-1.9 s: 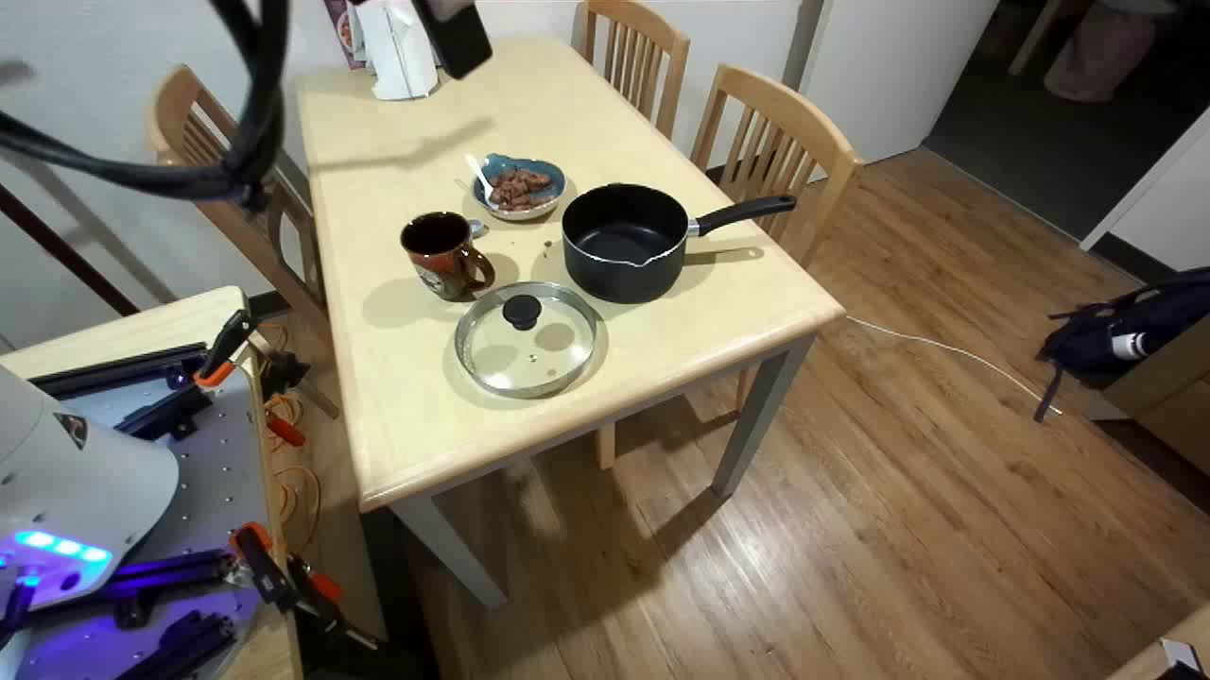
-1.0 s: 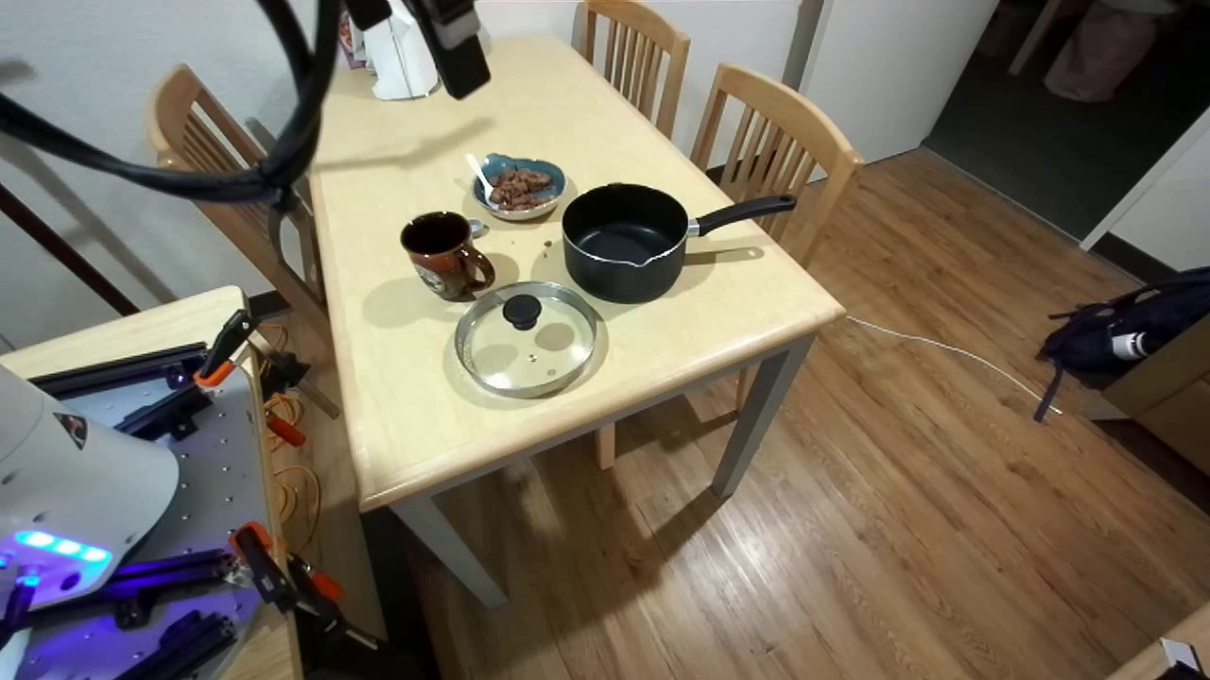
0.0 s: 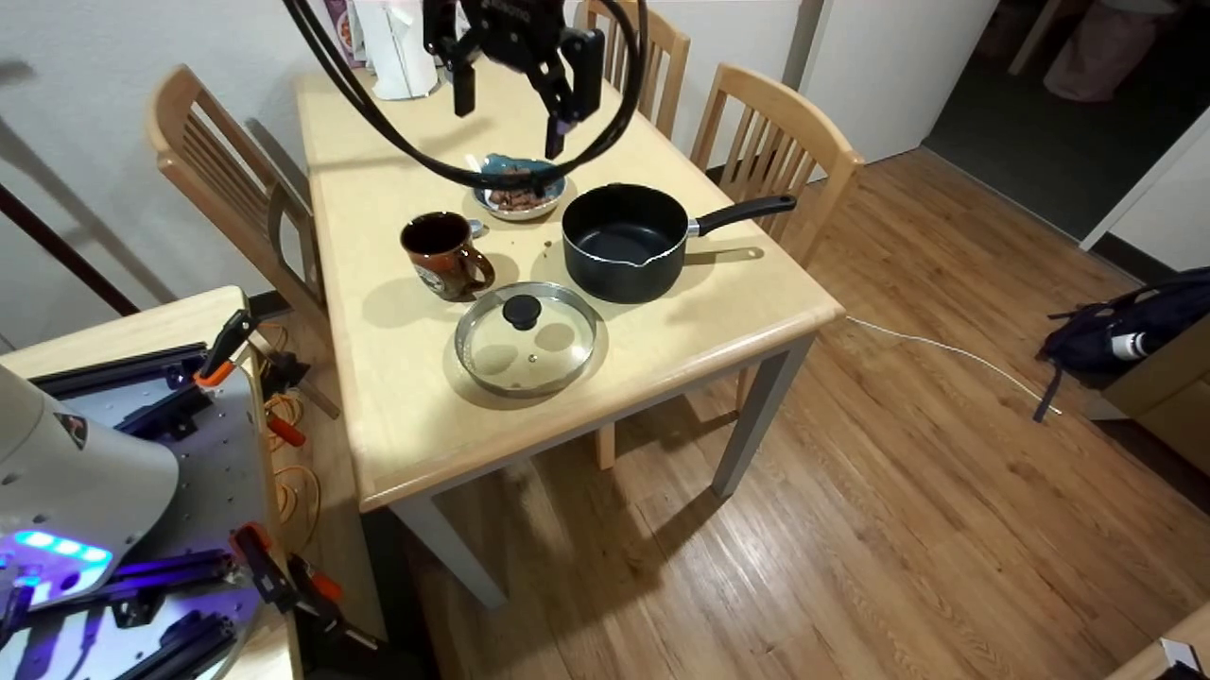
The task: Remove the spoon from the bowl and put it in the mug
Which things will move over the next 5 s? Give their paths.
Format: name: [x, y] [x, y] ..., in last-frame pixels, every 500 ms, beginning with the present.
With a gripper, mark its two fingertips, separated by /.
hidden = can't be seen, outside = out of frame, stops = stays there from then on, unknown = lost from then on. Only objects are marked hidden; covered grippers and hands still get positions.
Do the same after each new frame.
gripper: [550, 155]/[470, 117] [566, 172]/[484, 142] [594, 199]/[527, 187] [602, 204]/[537, 197] [627, 188]/[575, 200] [648, 163]/[615, 191] [638, 136]/[616, 169] [625, 124]/[604, 158] [573, 128]/[551, 157] [546, 154]/[523, 178] [546, 140]/[527, 167]

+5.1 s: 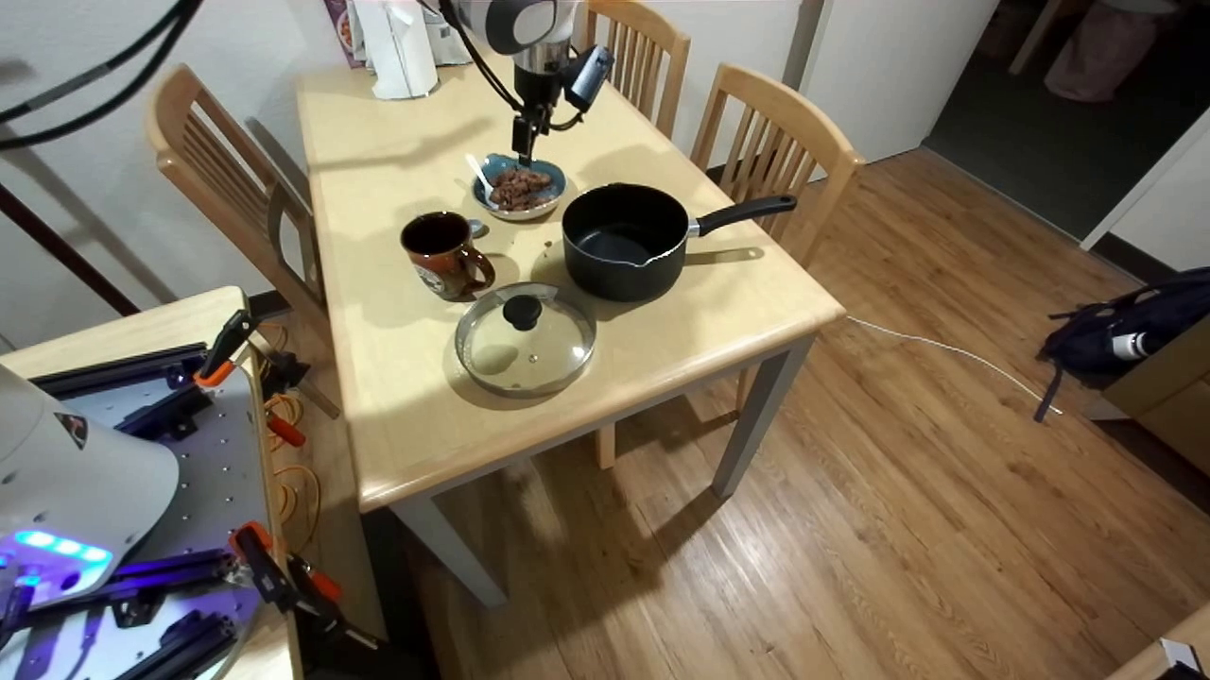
gripper: [543, 135]/[526, 164] [539, 127]/[524, 158] [535, 137]/[527, 173] [541, 148]/[531, 182] [534, 129]/[516, 156] [539, 138]/[520, 165] [534, 129]/[515, 156] [496, 144]/[469, 167] [488, 153]/[457, 175] [484, 151]/[455, 174] [467, 144]/[435, 168]

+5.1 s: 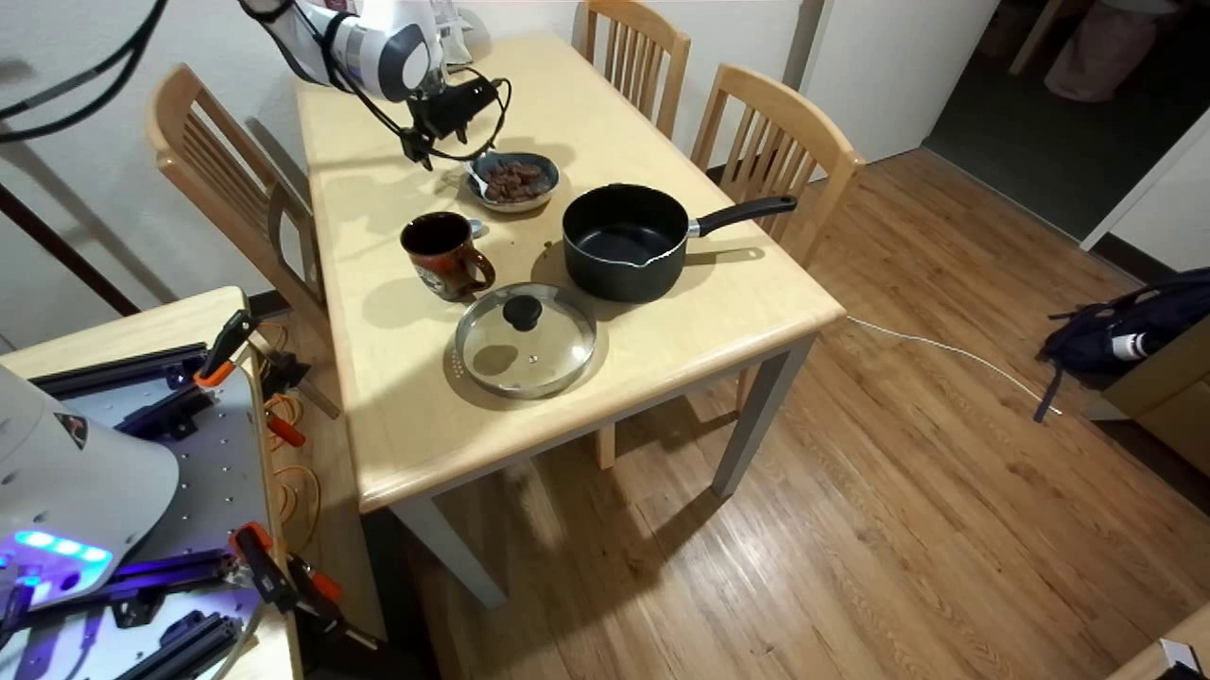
white plastic spoon: [480, 183] [480, 183] [480, 183] [479, 183] [478, 179] [475, 170] [472, 165] [469, 162] [469, 111] [469, 45] [461, 43]
brown food chunk: [495, 193] [495, 193] [495, 193] [495, 193] [495, 188] [493, 180] [491, 177] [489, 175] [489, 126] [489, 62] [487, 85]
gripper: [462, 142]/[430, 167] [459, 145]/[427, 169] [467, 155]/[442, 172] [459, 165]/[451, 171] [451, 160]/[446, 164] [449, 152]/[446, 157] [442, 146]/[438, 152] [442, 148]/[439, 154] [445, 95]/[441, 101] [439, 9]/[435, 16] [442, 11]/[438, 18]

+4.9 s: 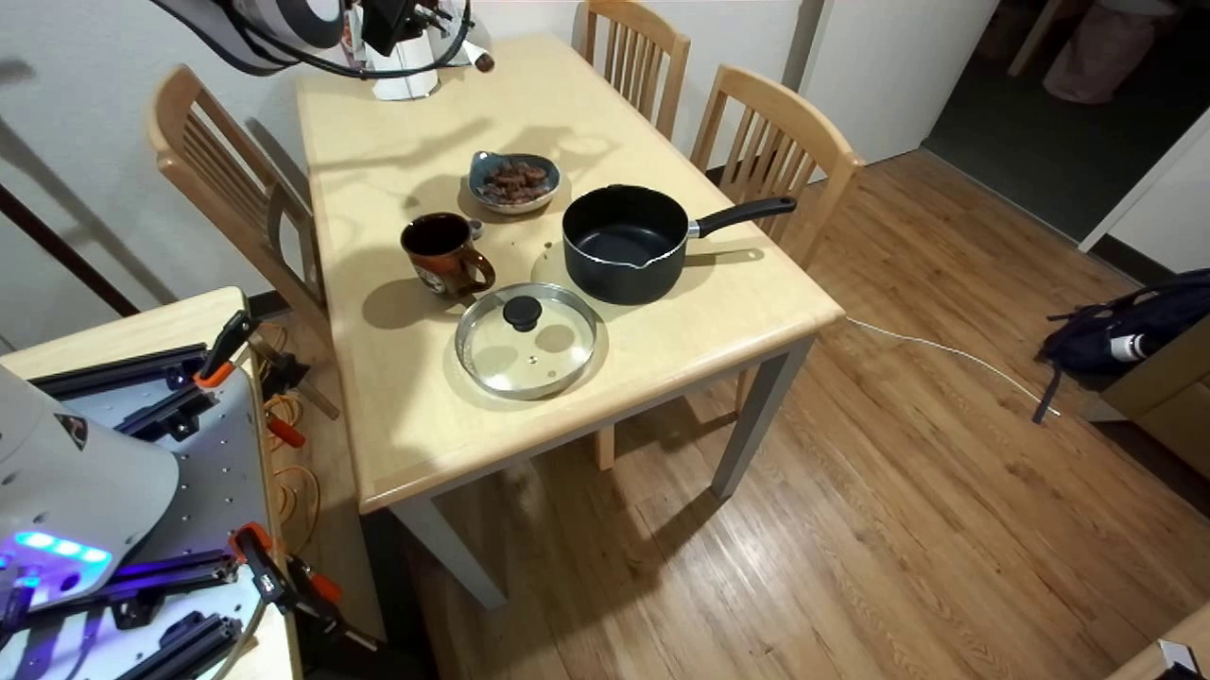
white plastic spoon: [465, 45] [450, 38] [437, 32] [430, 28] [401, 12] [399, 13] [414, 29] [420, 76] [413, 74] [418, 84] [419, 101]
brown food chunk: [484, 62] [495, 147] [509, 222] [531, 229] stops
gripper: [446, 16]/[442, 24] outside outside outside outside outside outside outside [428, 21]/[424, 25] [440, 48]/[436, 52] [429, 24]/[424, 27]

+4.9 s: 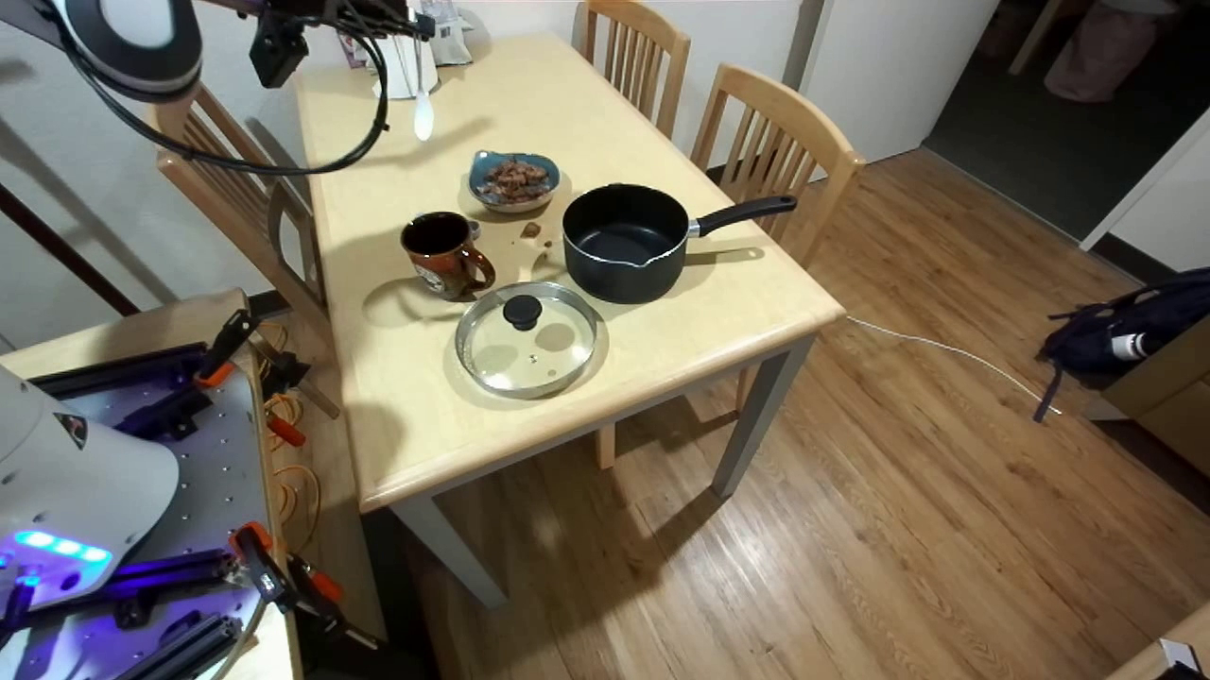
white plastic spoon: [422, 91] [412, 130] [413, 171] [412, 160] [415, 133] [422, 115] [423, 149] [420, 155] [416, 147] [419, 134] [428, 130]
gripper: [432, 29]/[427, 32] [429, 59]/[425, 59] [444, 145]/[440, 143] [432, 102]/[428, 102] [433, 93]/[428, 93] [438, 61]/[432, 63] [442, 101]/[437, 101] [442, 114]/[438, 114] [434, 98]/[429, 99] [435, 90]/[430, 91] [456, 79]/[451, 79]

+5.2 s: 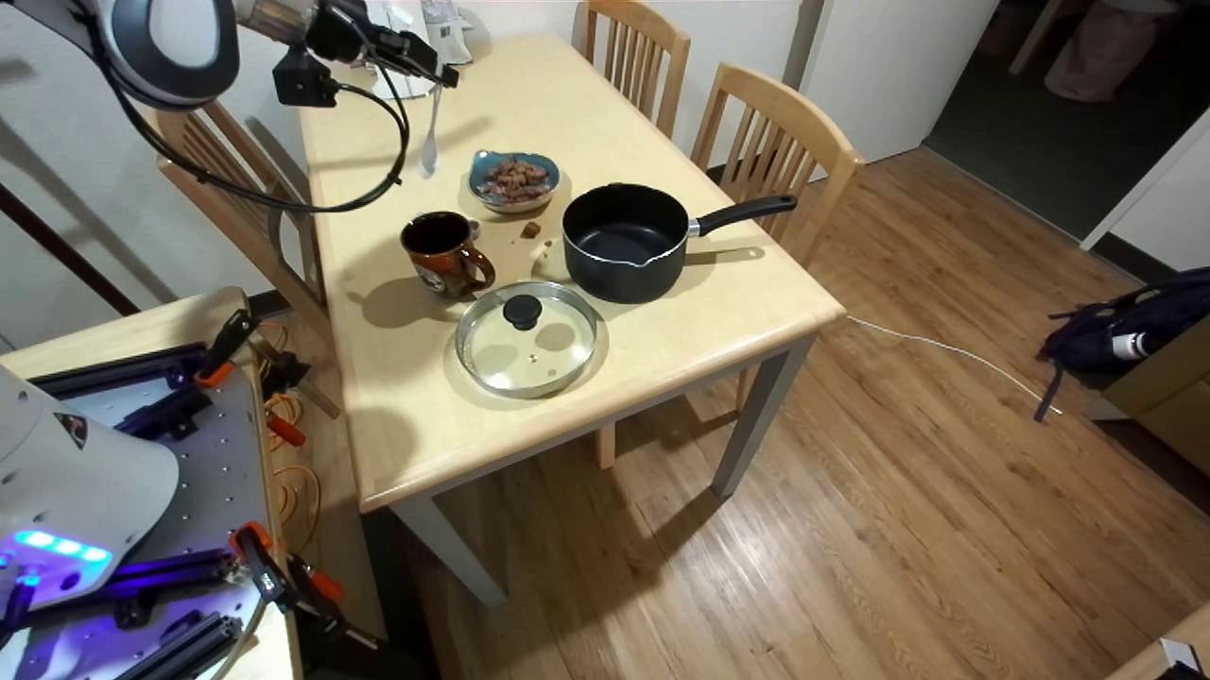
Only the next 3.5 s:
white plastic spoon: [431, 130] [426, 140] [422, 149] [418, 157] [424, 156] [430, 164] [446, 217] [452, 238]
gripper: [454, 80]/[449, 80] [445, 107]/[440, 105] [441, 114]/[435, 112] [450, 116]/[444, 114] [456, 112]/[450, 110] [457, 110]/[451, 108] [467, 100]/[444, 91] [468, 100]/[438, 88]

